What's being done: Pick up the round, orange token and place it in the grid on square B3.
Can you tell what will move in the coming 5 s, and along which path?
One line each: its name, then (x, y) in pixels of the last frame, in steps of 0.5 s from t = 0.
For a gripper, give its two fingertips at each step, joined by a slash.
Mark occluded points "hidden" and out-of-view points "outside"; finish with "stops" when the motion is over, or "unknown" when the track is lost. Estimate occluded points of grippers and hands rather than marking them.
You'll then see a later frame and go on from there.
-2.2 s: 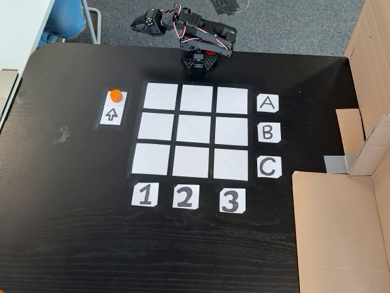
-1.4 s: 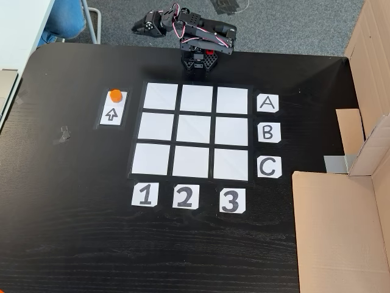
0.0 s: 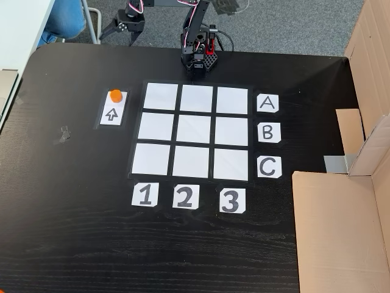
round orange token: (116, 96) (116, 96) (116, 96) (116, 96) (116, 96) (116, 95) (115, 95) (115, 95) (122, 89) (183, 90) (218, 97)
gripper: (128, 45)/(106, 45) (132, 57)/(98, 63) (126, 65)/(92, 74) (129, 75)/(94, 87) (125, 82)/(90, 95) (125, 87)/(93, 104) (124, 91)/(96, 107) (121, 96)/(115, 99) (127, 90)/(122, 94) (184, 92)/(185, 95) (220, 96)/(223, 99)

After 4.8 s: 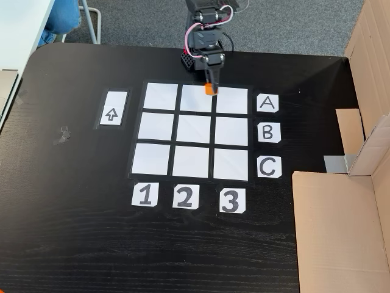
round orange token: (211, 89) (229, 109) (232, 120) (227, 122) (227, 127) stops
gripper: (211, 91)/(213, 93) (229, 108)/(232, 112) (232, 119)/(235, 123) (226, 119)/(228, 125) (228, 124)/(230, 129) (227, 116)/(237, 143) (215, 102)/(222, 108) (125, 52)/(122, 46) (130, 31)/(130, 31) stops

